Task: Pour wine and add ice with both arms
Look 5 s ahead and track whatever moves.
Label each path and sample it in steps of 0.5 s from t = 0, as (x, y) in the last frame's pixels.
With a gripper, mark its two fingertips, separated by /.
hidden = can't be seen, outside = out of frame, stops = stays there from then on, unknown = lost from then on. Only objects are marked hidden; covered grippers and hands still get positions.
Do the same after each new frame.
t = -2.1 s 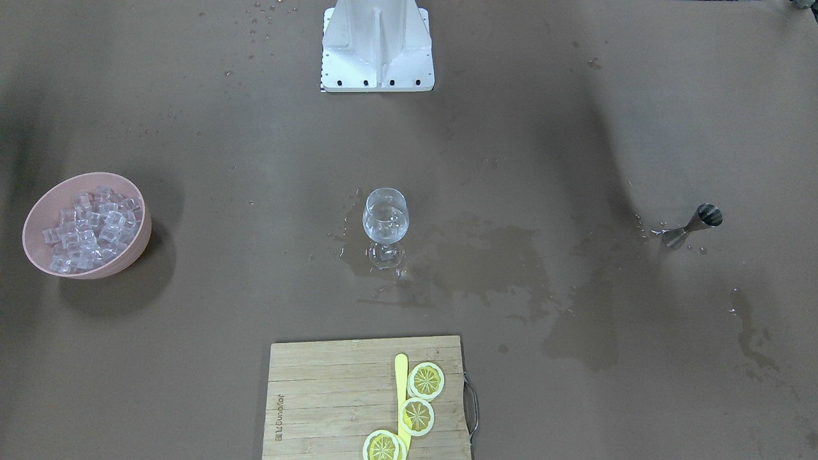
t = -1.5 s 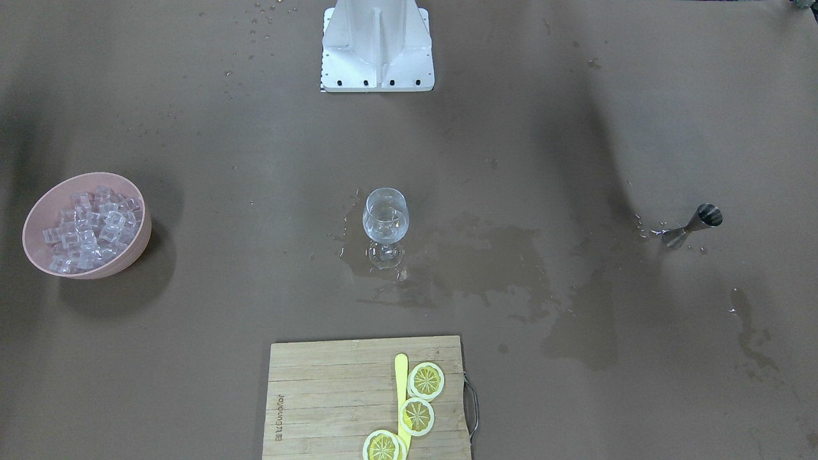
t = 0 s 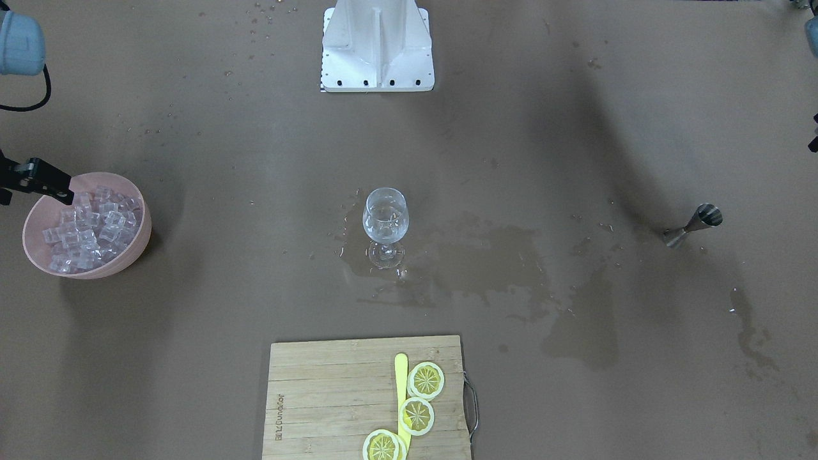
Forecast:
robot's left gripper: outside/(812, 150) outside/(784, 156) (788, 186)/(747, 167) (760, 198)/(720, 180) (732, 222)/(692, 205) (710, 230)/(671, 212) (710, 241)/(671, 224) (714, 241)/(676, 226) (706, 242)/(674, 230) (697, 244)/(672, 234) (692, 244)/(674, 237)
robot's right gripper: (68, 199)/(10, 200) (90, 217)/(33, 217) (99, 223)/(41, 223) (114, 220)/(58, 220) (116, 219)/(66, 219) (120, 219)/(73, 219) (124, 216)/(79, 216) (123, 215)/(83, 216) (124, 219)/(89, 220) stops

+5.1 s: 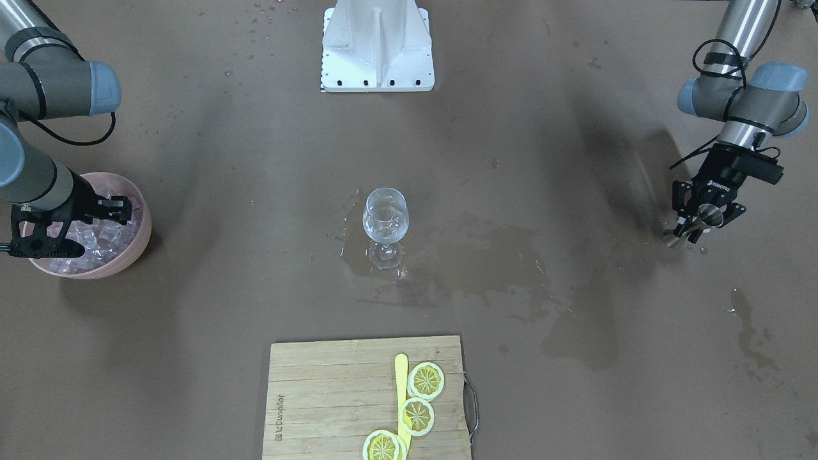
steel jigger: (693, 225) (693, 226) (685, 228) (672, 229) (645, 231) (602, 233) (546, 235) (513, 226) (484, 217) (464, 211) (456, 208)
clear ice cube: (112, 221) (112, 221) (112, 221) (112, 222) (108, 225) (94, 230) (73, 236) (57, 237) (46, 238) stops
robot's left gripper: (690, 243)/(676, 237) (687, 242)/(677, 238) (681, 243)/(671, 239) (666, 246)/(656, 242) (639, 248)/(628, 243) (594, 260)/(583, 254) (537, 255)/(525, 249) (503, 246)/(491, 239) (477, 234)/(466, 228) (460, 232)/(448, 226) (449, 229)/(438, 223)
robot's right gripper: (123, 218)/(91, 218) (124, 214)/(94, 213) (118, 215)/(95, 214) (113, 219)/(92, 218) (111, 219)/(97, 219) (97, 224)/(82, 223) (78, 230)/(63, 229) (68, 230)/(52, 229) (58, 230)/(41, 229) stops

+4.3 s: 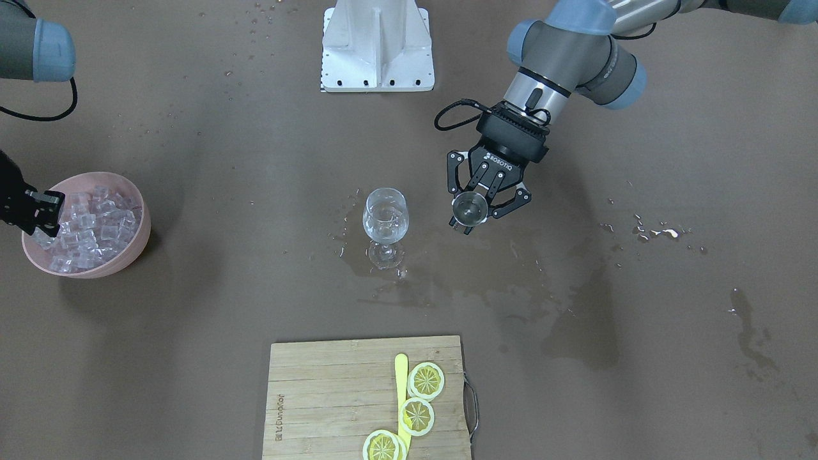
steel jigger: (468, 212) (459, 209) (450, 207) (442, 204) (434, 200) (427, 197) (428, 199) stops
robot's left gripper: (465, 233)/(453, 226) (452, 230)/(441, 224) (450, 230)/(439, 224) (446, 226)/(435, 221) (436, 220)/(426, 215) (432, 219)/(424, 215) (434, 220)/(425, 216) (435, 222)/(428, 218) (443, 225)/(436, 222) (441, 224)/(435, 222) (433, 220)/(429, 218)

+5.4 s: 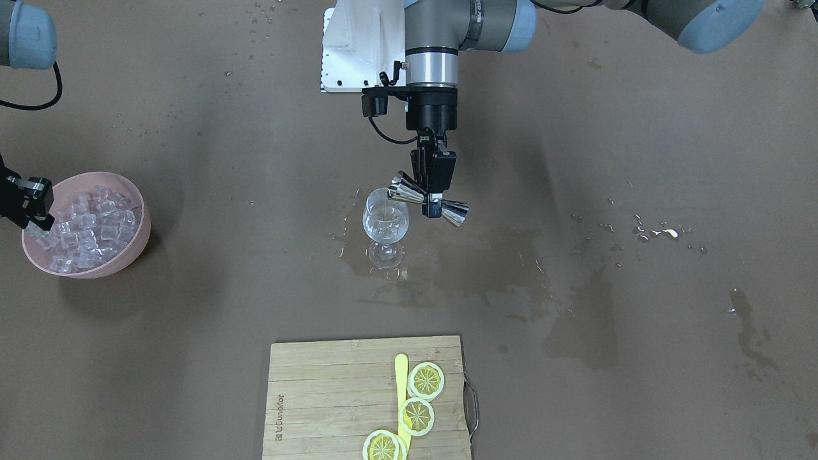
steel jigger: (427, 201) (431, 200) (434, 200) (437, 199) (435, 198) (430, 194) (433, 192) (481, 210) (529, 228) (604, 235) (667, 241)
clear ice cube: (36, 230) (37, 226) (39, 223) (43, 219) (56, 214) (72, 210) (95, 208) (142, 212) (189, 216) (271, 210) (335, 205)
robot's left gripper: (433, 219)/(429, 217) (438, 219)/(435, 217) (439, 217)/(436, 216) (446, 218)/(444, 217) (442, 216)/(441, 215) (439, 215)/(440, 215) (430, 208)/(428, 208) (470, 229)/(462, 226) (538, 252)/(526, 248) (612, 260)/(598, 256) (686, 263)/(671, 260)
robot's right gripper: (49, 225)/(32, 224) (50, 224)/(33, 224) (51, 221)/(34, 220) (55, 214)/(37, 214) (69, 210)/(52, 209) (84, 205)/(66, 204) (107, 203)/(89, 203) (148, 205)/(130, 206) (200, 210)/(182, 212) (282, 212)/(264, 215) (352, 190)/(336, 194)

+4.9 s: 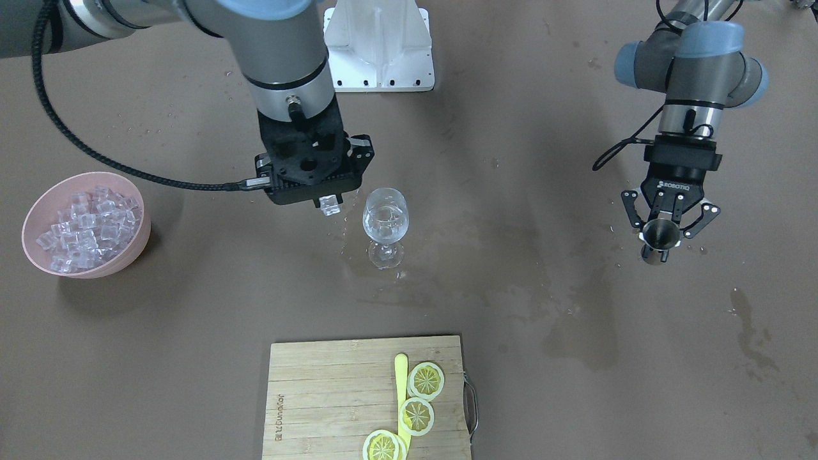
steel jigger: (658, 240) (690, 243) (723, 245) (755, 248) (754, 248) (750, 248) (750, 248) (750, 248) (748, 248) stops
clear ice cube: (330, 206) (348, 203) (366, 200) (384, 197) (385, 200) (385, 203) (385, 209) (385, 215) (385, 217) stops
robot's left gripper: (663, 261)/(648, 258) (730, 272)/(715, 270) (749, 268)/(736, 266) (756, 265)/(744, 263) (749, 263)/(737, 261) (747, 263)/(736, 261) (748, 264)/(736, 262) (748, 264)/(736, 262) (747, 264)/(736, 262) (747, 264)/(735, 263) (755, 264)/(730, 261)
robot's right gripper: (336, 198)/(319, 202) (372, 181)/(356, 185) (385, 184)/(370, 188) (387, 190)/(373, 194) (388, 192)/(373, 196) (386, 194)/(372, 198) (385, 197)/(371, 200) (387, 196)/(372, 200) (397, 192)/(366, 200) (364, 208)/(329, 216) (216, 243)/(169, 253)

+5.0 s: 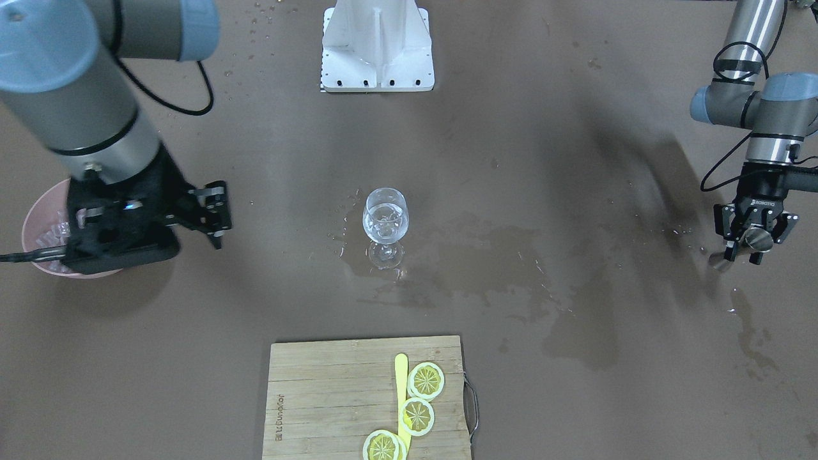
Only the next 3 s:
robot's left gripper: (755, 264)/(730, 261) (767, 259)/(721, 253) (772, 222)/(727, 213) (816, 197)/(774, 188) outside/(803, 180) outside/(814, 180) outside
robot's right gripper: (218, 243)/(171, 252) (25, 270)/outside outside outside outside outside outside

